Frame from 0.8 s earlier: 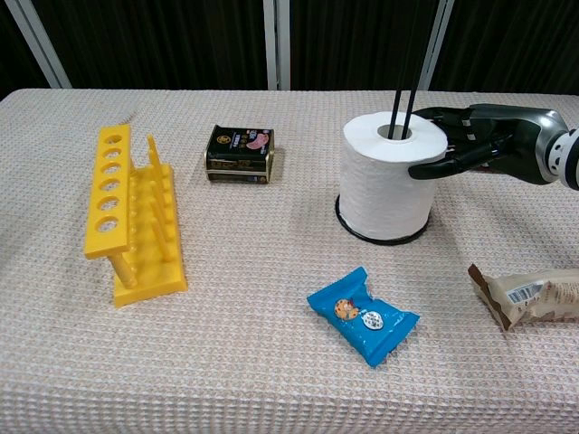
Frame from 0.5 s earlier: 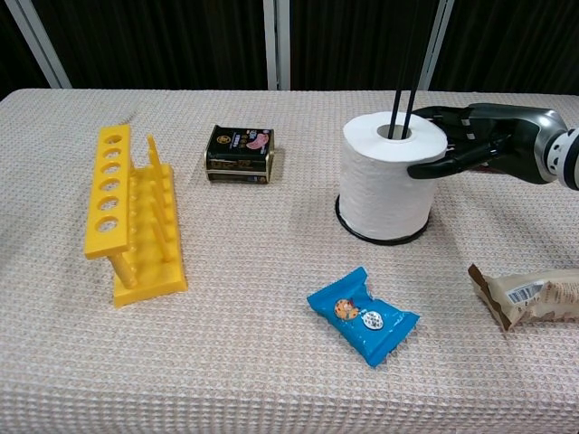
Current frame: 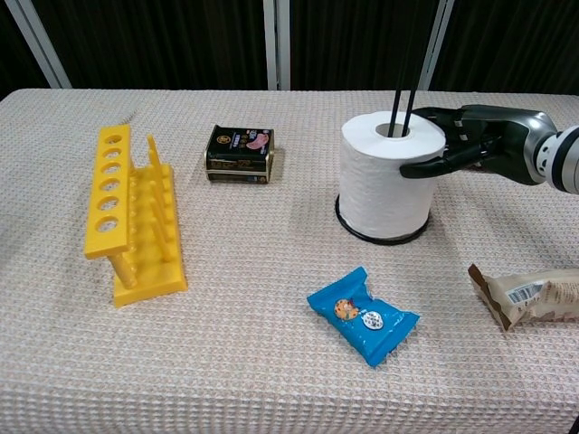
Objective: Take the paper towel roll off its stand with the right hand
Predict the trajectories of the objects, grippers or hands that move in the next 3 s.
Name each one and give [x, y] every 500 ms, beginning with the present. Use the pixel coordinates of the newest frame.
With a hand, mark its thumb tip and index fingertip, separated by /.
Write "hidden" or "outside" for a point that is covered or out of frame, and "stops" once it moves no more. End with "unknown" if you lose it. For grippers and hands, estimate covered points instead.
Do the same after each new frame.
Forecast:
white paper towel roll: [389, 175] [385, 135] [388, 48] hidden [534, 47] [518, 174] [518, 180]
black wire stand: [390, 163] [381, 158] [369, 155] [363, 155] stops
right robot hand: [402, 171]/[402, 118] [400, 130]/[406, 78] outside outside outside [537, 184]/[541, 114] outside

